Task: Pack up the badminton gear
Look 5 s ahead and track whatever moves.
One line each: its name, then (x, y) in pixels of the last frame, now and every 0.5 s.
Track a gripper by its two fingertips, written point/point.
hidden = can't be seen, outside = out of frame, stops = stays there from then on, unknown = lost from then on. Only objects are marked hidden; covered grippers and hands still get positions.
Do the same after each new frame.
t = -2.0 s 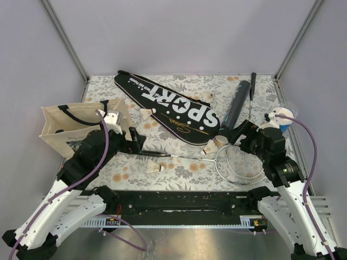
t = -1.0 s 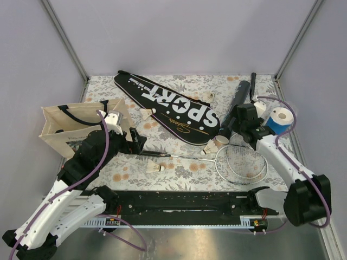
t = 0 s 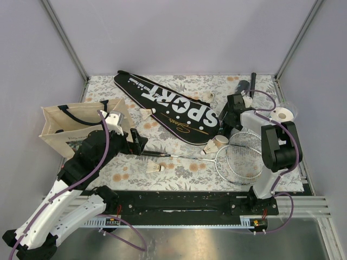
black shuttlecock tube: (233, 112) (235, 108) (230, 105) (203, 116) (190, 121) (184, 122) (176, 125) (152, 123) (142, 127) (142, 128) (143, 135)
translucent tube lid: (221, 140) (229, 131) (231, 145) (218, 163) (211, 167) (207, 169) (207, 168) (198, 152) (192, 148) (192, 145) (195, 150)
robot's left gripper: (128, 134)/(147, 138) (129, 134)/(147, 138) (144, 132)/(160, 135) (165, 121)/(176, 122) (179, 119)/(187, 117) (182, 119)/(188, 116) (178, 123)/(182, 120) (146, 121)/(148, 114) (140, 127)/(140, 118) (141, 129)/(140, 119) (140, 135)/(140, 125)
robot's right gripper: (223, 119)/(235, 126) (228, 113)/(240, 119) (225, 117)/(236, 122) (205, 134)/(212, 135) (195, 139)/(200, 139) (191, 142)/(195, 141) (190, 144)/(194, 142) (211, 140)/(213, 137) (195, 142)/(197, 139) (193, 139)/(193, 139) (196, 143)/(196, 143)

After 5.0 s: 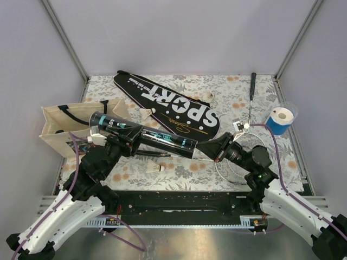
black shuttlecock tube: (143, 135) (138, 134) (135, 135) (133, 137) (132, 143) (131, 144) (129, 141) (130, 139) (134, 137) stops
translucent tube lid: (195, 150) (196, 147) (206, 137) (217, 126) (230, 116) (230, 120) stops
robot's left gripper: (140, 135)/(140, 125) (137, 135)/(136, 126) (126, 133)/(127, 123) (134, 139)/(136, 129) (132, 143)/(135, 136) (131, 143)/(134, 136) (128, 142)/(133, 135) (130, 140)/(135, 133) (133, 138)/(138, 131) (133, 138)/(139, 130) (134, 142)/(138, 131)
robot's right gripper: (196, 144)/(196, 144) (199, 143)/(199, 143) (209, 136)/(209, 136) (224, 127)/(224, 127) (236, 120)/(236, 120) (231, 121)/(235, 124) (223, 104)/(229, 106) (213, 91)/(221, 89) (208, 96)/(216, 92) (216, 93)/(216, 93) (215, 92)/(215, 92)

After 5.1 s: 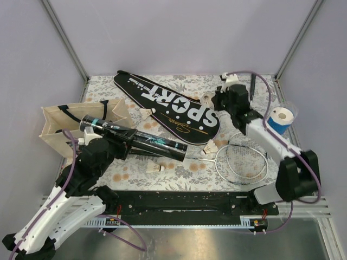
black shuttlecock tube: (133, 138) (125, 136) (124, 136) (125, 139) (126, 141) (126, 140) (126, 140) stops
white shuttlecock: (207, 100) (203, 127) (197, 136) (188, 140) (179, 144) hidden hidden hidden hidden hidden hidden
robot's left gripper: (132, 142)/(135, 130) (125, 141)/(122, 128) (125, 141)/(122, 127) (126, 142)/(123, 129) (128, 144)/(125, 131) (128, 144)/(125, 131) (126, 145)/(125, 131) (128, 144)/(126, 131) (127, 146)/(124, 133) stops
robot's right gripper: (212, 99)/(212, 99) (208, 132)/(208, 132) (205, 136)/(205, 136) (194, 138)/(194, 138) (181, 143)/(181, 143) (176, 138)/(176, 138) (171, 138)/(171, 138) (183, 141)/(186, 137) (194, 136)/(204, 133) (206, 140)/(219, 140) (208, 143)/(211, 143)

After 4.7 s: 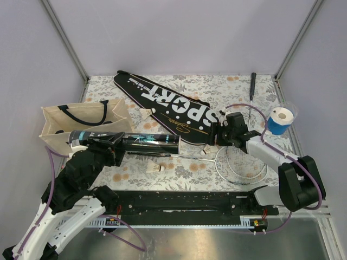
black shuttlecock tube: (125, 142) (125, 142) (125, 142) (125, 141) (126, 141) (126, 141) (126, 141) (127, 140) (122, 139) (112, 137) (99, 135)
white shuttlecock: (209, 148) (210, 143) (208, 134) (200, 130) (182, 136) hidden hidden hidden hidden hidden hidden
robot's left gripper: (126, 146)/(123, 133) (125, 146)/(123, 133) (126, 147)/(124, 133) (126, 146)/(122, 133) (127, 146)/(123, 132) (127, 147)/(124, 133) (128, 145)/(124, 131) (129, 145)/(124, 131) (123, 144)/(119, 130) (114, 140)/(109, 127) (101, 138)/(94, 126)
robot's right gripper: (206, 142)/(217, 142) (210, 141)/(210, 141) (215, 127)/(215, 127) (204, 131)/(204, 131) (189, 135)/(189, 135) (174, 138)/(174, 138) (167, 136)/(167, 136) (182, 139)/(185, 135) (191, 139)/(197, 138) (167, 153)/(177, 154) (147, 159)/(160, 160)

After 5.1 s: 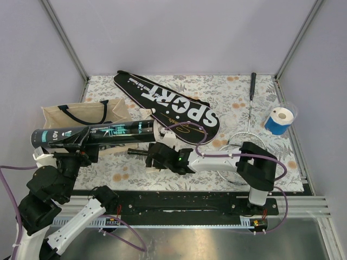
black shuttlecock tube: (95, 135) (94, 135) (94, 135) (96, 136) (97, 136) (99, 137) (101, 137) (103, 140) (109, 145) (114, 147) (118, 149)
white shuttlecock: (155, 167) (155, 167) hidden hidden hidden hidden hidden hidden (198, 144) (185, 151) (172, 158)
robot's left gripper: (98, 137)/(90, 126) (97, 138)/(89, 127) (98, 138)/(89, 127) (98, 139)/(90, 127) (99, 139)/(92, 128) (99, 139)/(92, 128) (104, 140)/(97, 129) (105, 144)/(99, 131) (111, 149)/(108, 136) (117, 152)/(113, 139) (118, 152)/(116, 139)
robot's right gripper: (147, 161)/(160, 161) (142, 162)/(155, 160) (150, 165)/(161, 162) (168, 168)/(175, 166) (166, 170)/(173, 168) (167, 170)/(172, 168) (171, 169)/(172, 169) (187, 158)/(187, 158) (204, 143)/(204, 143) (185, 153)/(185, 153) (174, 157)/(174, 157)

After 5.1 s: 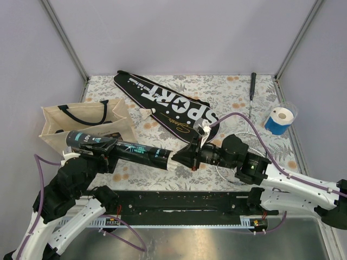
black shuttlecock tube: (119, 150) (118, 147) (115, 146) (110, 144) (103, 140) (97, 139) (95, 140) (93, 140) (91, 140) stops
robot's left gripper: (119, 152)/(116, 140) (119, 152)/(116, 139) (117, 150)/(113, 137) (112, 148)/(108, 135) (106, 144)/(101, 132) (101, 142)/(95, 130) (98, 143)/(92, 132) (96, 143)/(90, 132) (95, 143)/(89, 132) stops
robot's right gripper: (171, 156)/(171, 156) (161, 148)/(161, 148) (170, 145)/(176, 140) (181, 135)/(191, 132) (160, 117)/(171, 118) (147, 115)/(157, 124) (144, 110)/(150, 122) (144, 108)/(148, 121) (145, 111)/(148, 120) (154, 120)/(157, 126) (152, 114)/(161, 123)

